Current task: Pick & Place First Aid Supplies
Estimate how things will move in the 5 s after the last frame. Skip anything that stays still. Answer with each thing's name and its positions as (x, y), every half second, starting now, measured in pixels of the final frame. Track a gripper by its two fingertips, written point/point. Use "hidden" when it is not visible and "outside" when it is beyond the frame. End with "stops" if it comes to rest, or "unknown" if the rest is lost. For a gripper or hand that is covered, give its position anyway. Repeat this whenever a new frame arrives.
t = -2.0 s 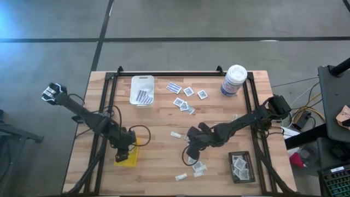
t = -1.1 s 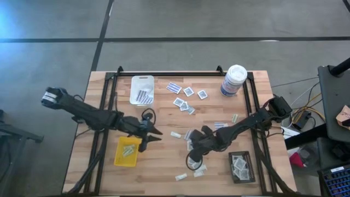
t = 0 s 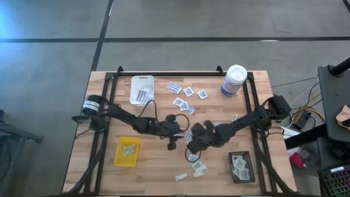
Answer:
robot's right gripper: (192, 136)/(192, 134) (192, 135)/(193, 134) (192, 136)/(193, 134) (195, 132)/(196, 130) (203, 128)/(206, 125) (211, 130)/(213, 128) (195, 131)/(197, 129) (193, 132)/(195, 130) (194, 134)/(196, 133) (194, 139)/(197, 138) (193, 142)/(195, 141)

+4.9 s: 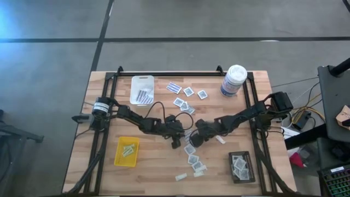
blue-striped bandage packet: (189, 137) (189, 137) (189, 139) (188, 142) (188, 142) (188, 143) (188, 144) (187, 144) (184, 144) (180, 143) (178, 142)
robot's left gripper: (182, 132)/(183, 136) (182, 133)/(183, 137) (182, 138)/(183, 142) (182, 139)/(182, 143) (182, 138)/(183, 142) (184, 139)/(184, 143) (179, 134)/(179, 138) (177, 135)/(177, 140) (179, 139)/(178, 143) (178, 139)/(178, 143) (177, 141)/(177, 141)
robot's right gripper: (193, 142)/(195, 141) (190, 142)/(191, 141) (188, 141)/(189, 140) (188, 144)/(189, 143) (189, 144)/(189, 144) (190, 144)/(190, 144) (190, 143)/(190, 143) (189, 144)/(189, 144) (185, 145)/(185, 145) (180, 143)/(180, 143) (180, 143)/(180, 143)

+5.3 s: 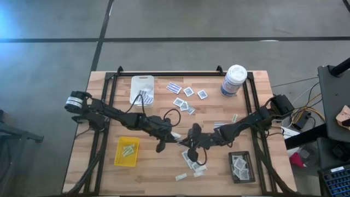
blue-striped bandage packet: (178, 141) (175, 136) (166, 119) (154, 97) (150, 94) (148, 94) (146, 95) (144, 97) hidden (142, 97) (142, 97)
robot's left gripper: (177, 141)/(177, 141) (172, 137)/(172, 137) (164, 120)/(164, 120) (153, 97)/(153, 97) (143, 90)/(143, 90) (141, 95)/(141, 95) (142, 94)/(143, 94) (142, 88)/(145, 90) (152, 91)/(154, 94) (162, 106)/(163, 109) (172, 108)/(173, 111)
robot's right gripper: (180, 143)/(180, 143) (182, 143)/(183, 140) (184, 143)/(185, 141) (185, 143)/(185, 141) (185, 143)/(185, 141) (185, 142)/(185, 141) (185, 142)/(185, 141) (185, 143)/(185, 141) (185, 143)/(185, 141) (184, 138)/(185, 136) (185, 125)/(186, 123)

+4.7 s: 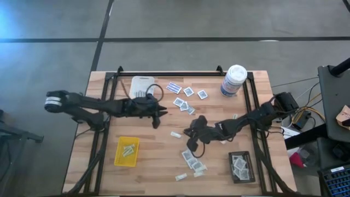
square wipe packet: (179, 102) (179, 102) (179, 102) (179, 103) (180, 107) (181, 117) (182, 129) (182, 136) stops
square wipe packet: (184, 106) (184, 106) (184, 106) (184, 106) (184, 109) (185, 118) (186, 127) (187, 132) stops
robot's left gripper: (166, 108)/(167, 111) (174, 105)/(176, 108) (177, 101)/(179, 104) (178, 101)/(179, 103) (176, 105)/(177, 107) (174, 122)/(175, 125) (175, 134)/(175, 138) (179, 135)/(180, 139) stops
robot's right gripper: (183, 132)/(184, 131) (188, 123)/(188, 121) (188, 123)/(189, 122) (188, 123)/(189, 122) (188, 123)/(189, 122) (189, 124)/(190, 123) (190, 135)/(191, 134) (190, 136)/(191, 134) (189, 138)/(192, 137) (188, 139)/(190, 137) (187, 141)/(190, 140)

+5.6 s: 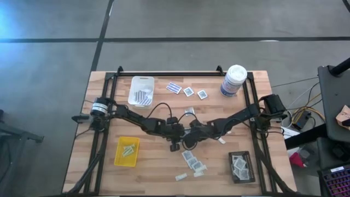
square wipe packet: (184, 135) (188, 136) (193, 136) (198, 136) (215, 151) (231, 162) (238, 165) stops
robot's left gripper: (182, 135)/(183, 139) (183, 135)/(183, 139) (182, 134)/(183, 137) (180, 133)/(181, 136) (180, 133)/(180, 136) (179, 134)/(179, 137) (178, 134)/(178, 137) (178, 134)/(178, 137) (178, 134)/(178, 137) (177, 138)/(177, 142) (172, 139)/(172, 142)
robot's right gripper: (188, 140)/(188, 140) (188, 140)/(188, 140) (188, 139)/(188, 139) (202, 138)/(202, 138) (221, 149)/(221, 149) (238, 162)/(238, 162) (246, 165)/(246, 165) (245, 164)/(246, 163) (240, 162)/(243, 160) (221, 151)/(223, 149) (205, 142)/(207, 140)

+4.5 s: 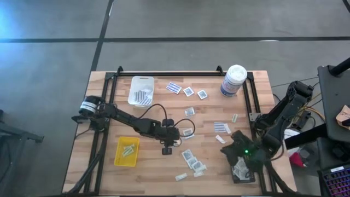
robot's left gripper: (177, 138)/(177, 142) (172, 139)/(172, 142) (173, 138)/(173, 142) (172, 134)/(172, 138) (173, 134)/(173, 138) (173, 133)/(174, 136) (169, 133)/(171, 136) (169, 133)/(171, 136) (169, 133)/(171, 135) (170, 130)/(171, 133) (170, 130)/(171, 133)
robot's right gripper: (221, 151)/(223, 149) (205, 142)/(207, 140) (192, 139)/(193, 138) (181, 138)/(183, 137) (180, 139)/(182, 137) (179, 138)/(181, 136) (179, 140)/(181, 139) (180, 138)/(182, 136) (179, 138)/(181, 135) (178, 135)/(180, 133) (177, 135)/(179, 133)

